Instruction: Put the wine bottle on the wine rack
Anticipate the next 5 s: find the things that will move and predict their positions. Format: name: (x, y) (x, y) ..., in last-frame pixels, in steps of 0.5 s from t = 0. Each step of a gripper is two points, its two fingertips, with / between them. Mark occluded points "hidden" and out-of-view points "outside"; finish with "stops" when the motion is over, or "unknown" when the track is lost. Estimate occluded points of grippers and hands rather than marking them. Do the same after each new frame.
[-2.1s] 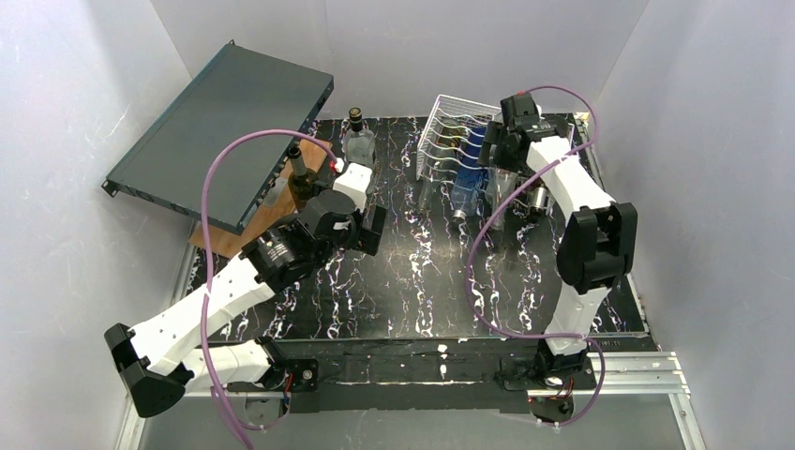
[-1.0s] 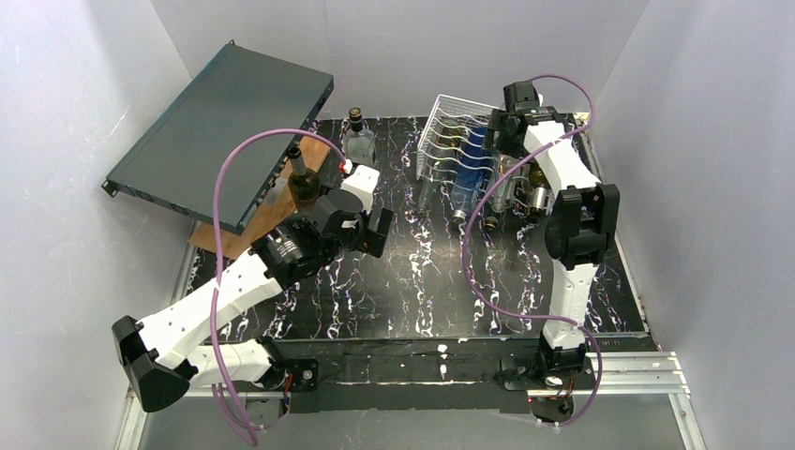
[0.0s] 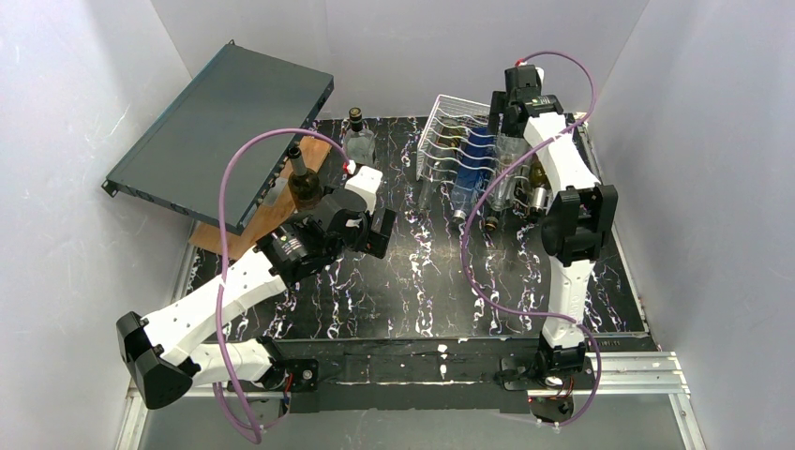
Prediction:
square clear labelled bottle: (360, 153) (360, 153) (360, 153) (360, 153) (360, 153) (360, 153) (360, 153) (360, 153) (360, 153) (359, 157) (363, 181)
robot's left gripper: (352, 216)/(388, 233) (353, 216)/(389, 234) (352, 216)/(388, 233) (339, 210)/(377, 226) (341, 176)/(381, 185) (358, 132)/(397, 140) (344, 111)/(380, 119) (339, 107)/(367, 110) (355, 111)/(364, 112) (352, 142)/(361, 143) (362, 208)/(371, 210)
robot's right gripper: (498, 131)/(533, 135) (500, 121)/(536, 124) (443, 157)/(480, 154) (452, 207)/(485, 202) (456, 215)/(490, 209) (461, 214)/(495, 206) (465, 221)/(500, 212) (463, 223)/(497, 215) (459, 225)/(492, 218) (448, 225)/(478, 222) (436, 221)/(465, 223)

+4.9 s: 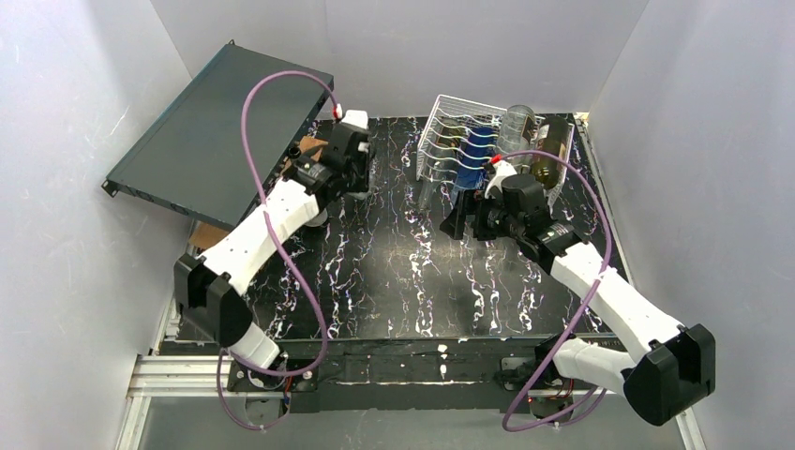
square clear labelled bottle: (355, 170) (384, 211) (387, 227) (392, 239) (393, 243) (393, 249) stops
robot's left gripper: (354, 177)/(363, 178) (372, 230)/(381, 232) (378, 259)/(386, 261) (385, 277)/(393, 278) (384, 276)/(410, 281) (359, 197)/(396, 215) (329, 191)/(367, 213) (323, 189)/(363, 209) stops
robot's right gripper: (441, 225)/(471, 224) (435, 223)/(464, 225) (431, 228)/(459, 230) (422, 235)/(453, 235) (424, 231)/(455, 236) (412, 229)/(444, 233) (381, 239)/(415, 241) (379, 244)/(412, 243) stops

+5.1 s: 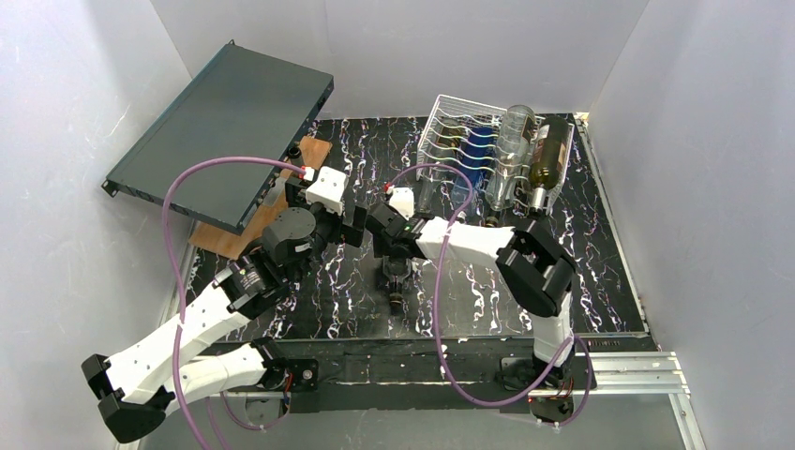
square clear labelled bottle: (395, 251) (396, 240) (405, 218) (451, 179) (470, 161) (472, 154) (473, 148) stops
robot's left gripper: (323, 189)/(363, 207) (322, 189)/(362, 206) (323, 189)/(363, 206) (323, 189)/(364, 207) (324, 190)/(364, 207) (324, 190)/(365, 207) (325, 190)/(365, 207) (325, 191)/(366, 208) (327, 191)/(367, 208) (332, 194)/(371, 211) (343, 201)/(379, 219)
robot's right gripper: (384, 248)/(411, 247) (378, 241)/(406, 240) (389, 221)/(418, 218) (443, 167)/(472, 171) (460, 140)/(488, 146) (462, 142)/(488, 147) (467, 142)/(493, 146) (464, 141)/(491, 144) (459, 112)/(494, 117) (468, 174)/(504, 177) (468, 194)/(503, 196)

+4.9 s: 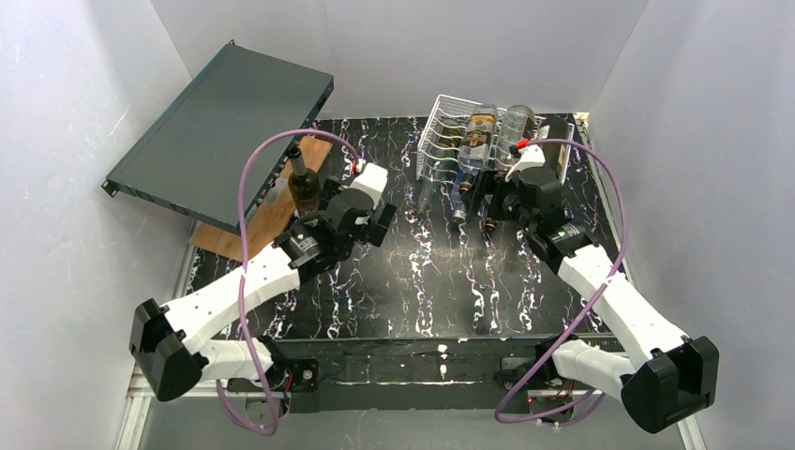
dark wine bottle with brown label: (306, 190) (306, 190) (306, 190) (306, 191) (306, 193) (306, 196) (322, 210) (362, 240) (399, 270) stops
robot's left gripper: (342, 200)/(378, 217) (316, 153)/(358, 162) (306, 155)/(347, 158) (261, 161)/(309, 161) (232, 193)/(281, 195) (227, 202)/(275, 205) (231, 205)/(278, 209) (251, 210)/(297, 214) (263, 216)/(306, 218) (265, 220)/(308, 222) (271, 222)/(313, 224)
robot's right gripper: (463, 194)/(496, 196) (464, 194)/(497, 195) (443, 197)/(473, 192) (342, 214)/(366, 192) (298, 205)/(320, 180) (287, 202)/(311, 179) (305, 211)/(323, 186) (362, 251)/(364, 219) (396, 282)/(389, 253) (398, 283)/(390, 254) (403, 290)/(395, 257)

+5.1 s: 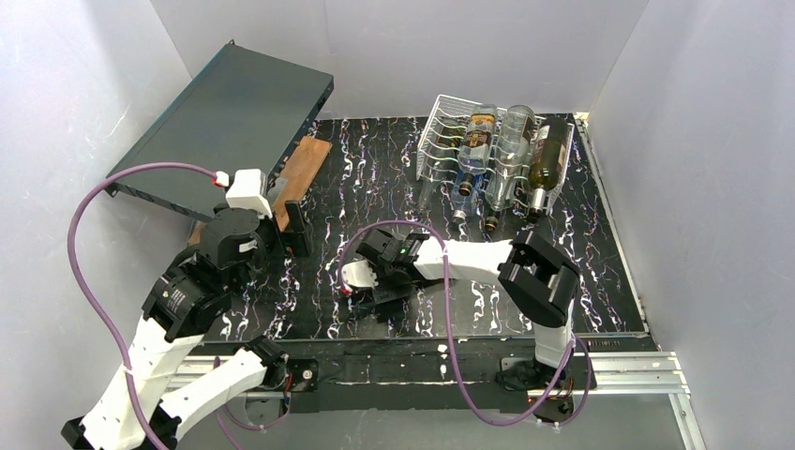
dark wine bottle with brown label: (399, 275) (401, 275) (402, 275) (406, 269) (401, 248) (405, 249) (410, 254) (414, 257) (414, 255) (411, 245) (412, 217)
robot's left gripper: (270, 222)/(312, 224) (275, 222)/(317, 224) (279, 221)/(321, 222) (330, 229)/(366, 237) (377, 232)/(406, 244) (385, 245)/(414, 259) (391, 258)/(419, 274) (399, 261)/(422, 276) (401, 254)/(424, 270) (396, 240)/(420, 255) (397, 200)/(424, 215)
robot's right gripper: (402, 289)/(395, 258) (403, 293)/(395, 259) (401, 291)/(399, 254) (436, 253)/(462, 226) (458, 228)/(494, 217) (477, 223)/(516, 223) (492, 217)/(531, 219) (492, 221)/(530, 223) (494, 220)/(533, 221) (495, 218)/(534, 220) (500, 216)/(540, 218)

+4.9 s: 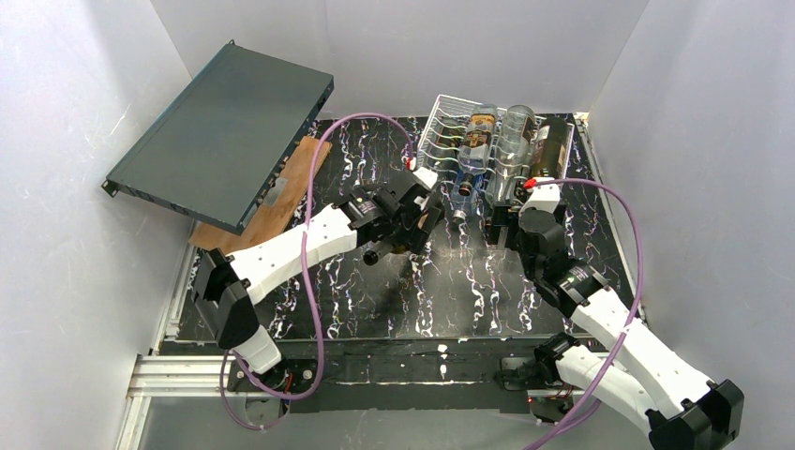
dark wine bottle with brown label: (409, 229) (422, 187) (433, 158) (440, 147) (440, 142) stops
robot's left gripper: (395, 226)/(420, 241) (401, 175)/(430, 190) (420, 152)/(447, 165) (429, 139)/(456, 149) (431, 138)/(457, 145) (430, 137)/(455, 143) (431, 133)/(457, 139) (428, 121)/(460, 126) (423, 124)/(457, 131) (356, 115)/(398, 123) (245, 156)/(291, 166)
robot's right gripper: (496, 218)/(535, 220) (504, 214)/(544, 217) (508, 213)/(549, 218) (508, 213)/(548, 218) (509, 213)/(549, 218) (509, 214)/(549, 219) (509, 214)/(549, 219) (508, 215)/(548, 219) (499, 206)/(539, 209) (508, 183)/(552, 185) (544, 162)/(592, 168)

